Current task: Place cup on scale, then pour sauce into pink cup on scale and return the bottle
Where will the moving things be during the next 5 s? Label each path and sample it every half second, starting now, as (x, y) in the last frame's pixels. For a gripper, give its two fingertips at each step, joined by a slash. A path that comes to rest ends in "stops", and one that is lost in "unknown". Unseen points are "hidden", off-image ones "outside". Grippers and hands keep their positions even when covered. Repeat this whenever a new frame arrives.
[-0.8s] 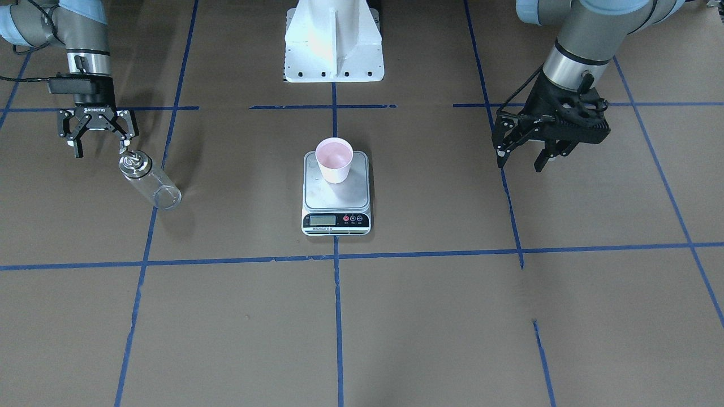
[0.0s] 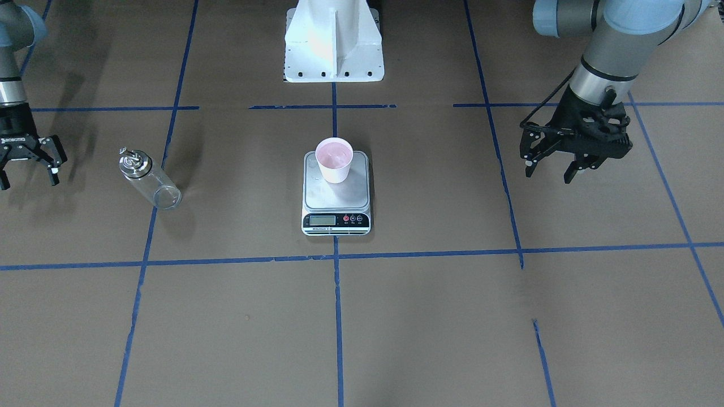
robot's left gripper: (564, 180)/(528, 174) (622, 187)/(585, 179) outside/(696, 189) outside outside outside outside outside outside stops
robot's right gripper: (55, 185)/(10, 188) outside outside outside outside outside outside outside outside stops

